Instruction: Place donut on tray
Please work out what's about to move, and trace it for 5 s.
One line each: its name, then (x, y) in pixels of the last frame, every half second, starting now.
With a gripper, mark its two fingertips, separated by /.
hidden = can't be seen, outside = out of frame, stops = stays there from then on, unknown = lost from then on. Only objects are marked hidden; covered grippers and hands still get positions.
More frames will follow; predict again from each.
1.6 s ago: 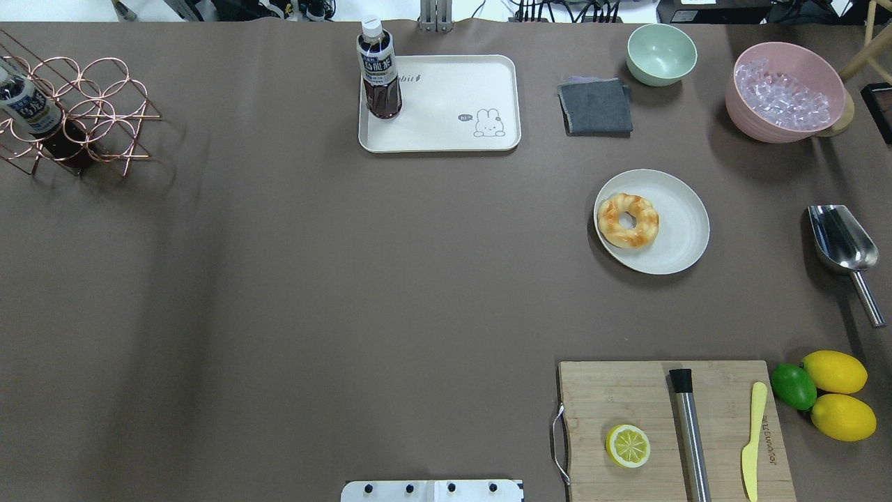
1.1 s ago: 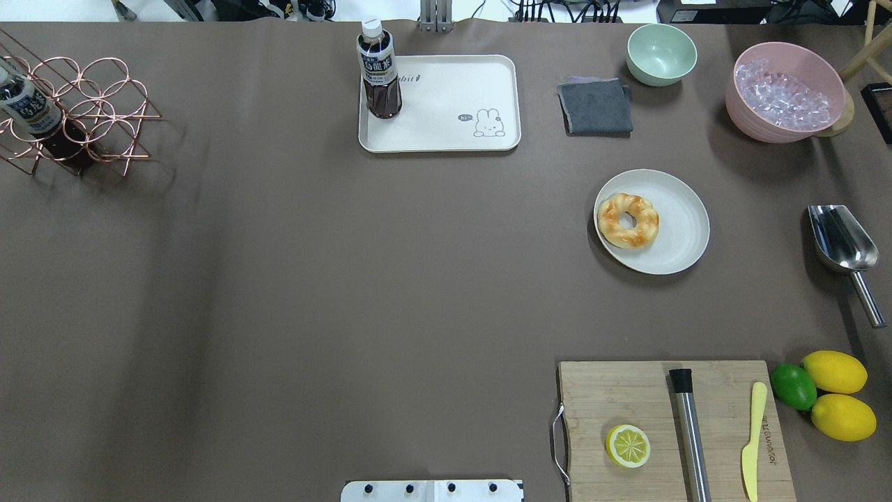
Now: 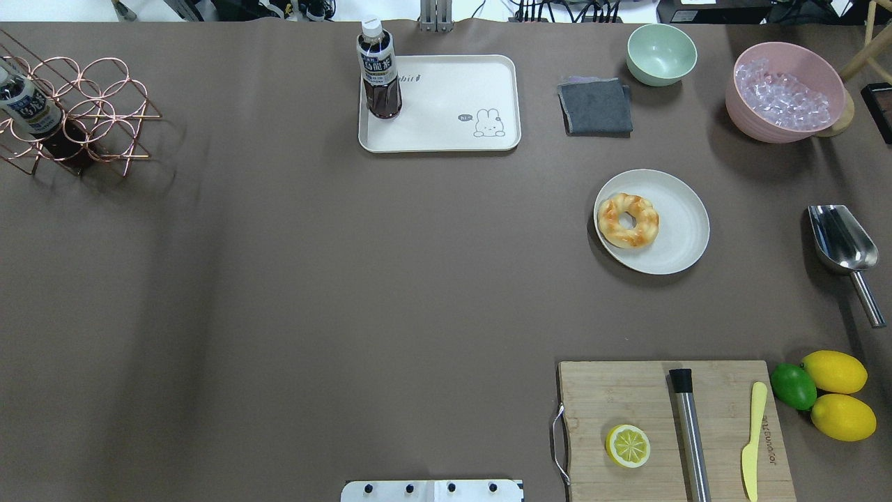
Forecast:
black robot gripper: outside outside (822, 179)/(874, 166) (754, 164)/(815, 155) (727, 161)/(789, 156) (711, 177)/(772, 173) (702, 190)/(758, 186) (699, 199)/(741, 199) (696, 208)/(724, 212) (694, 219)/(713, 225) (692, 224)/(706, 229)

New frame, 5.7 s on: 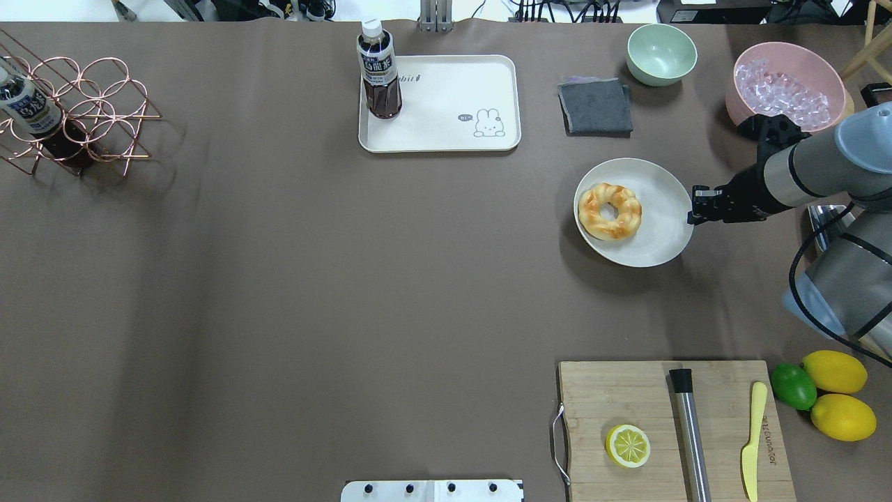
white round plate: (634, 212) (602, 187) (555, 148) (514, 117) (480, 103) (467, 99) stops
golden donut: (609, 212) (578, 186) (532, 148) (494, 117) (463, 101) (452, 98) stops
black robot gripper: (687, 218)/(691, 220) (657, 195)/(662, 198) (610, 160)/(614, 164) (567, 133)/(571, 136) (527, 119)/(531, 122) (512, 118)/(516, 121) (500, 118)/(516, 129) (509, 116)/(540, 132) (568, 127)/(610, 142) (708, 168)/(761, 180) outside

